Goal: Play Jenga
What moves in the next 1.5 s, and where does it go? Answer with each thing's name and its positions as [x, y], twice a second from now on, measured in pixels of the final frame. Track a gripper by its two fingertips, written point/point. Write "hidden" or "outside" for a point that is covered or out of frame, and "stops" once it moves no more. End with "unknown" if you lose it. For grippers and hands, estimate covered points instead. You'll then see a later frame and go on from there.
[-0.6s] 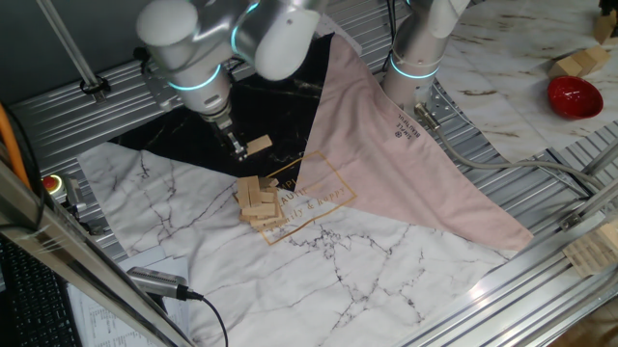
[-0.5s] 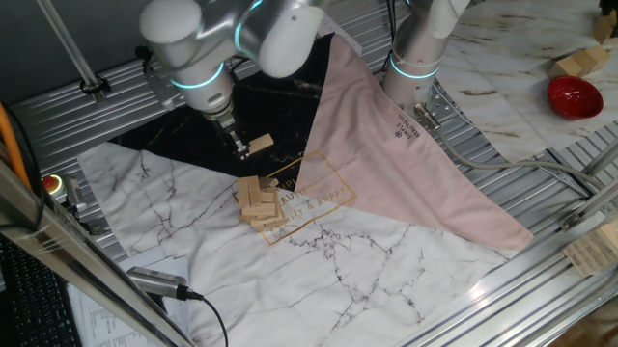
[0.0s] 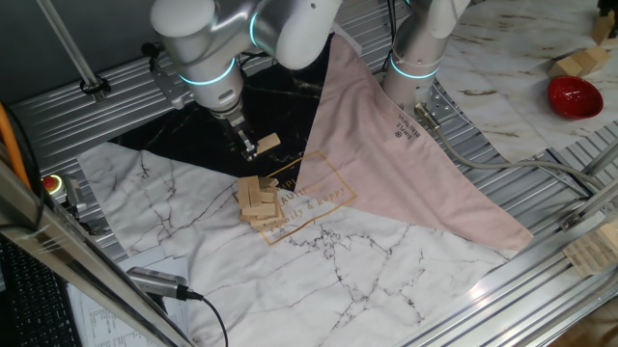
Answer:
wooden Jenga block: [267, 143] [273, 147] [272, 161] [270, 176]
gripper: [250, 156]/[246, 150] [256, 160]/[252, 154] [257, 161]/[251, 152] [261, 166]/[251, 151]

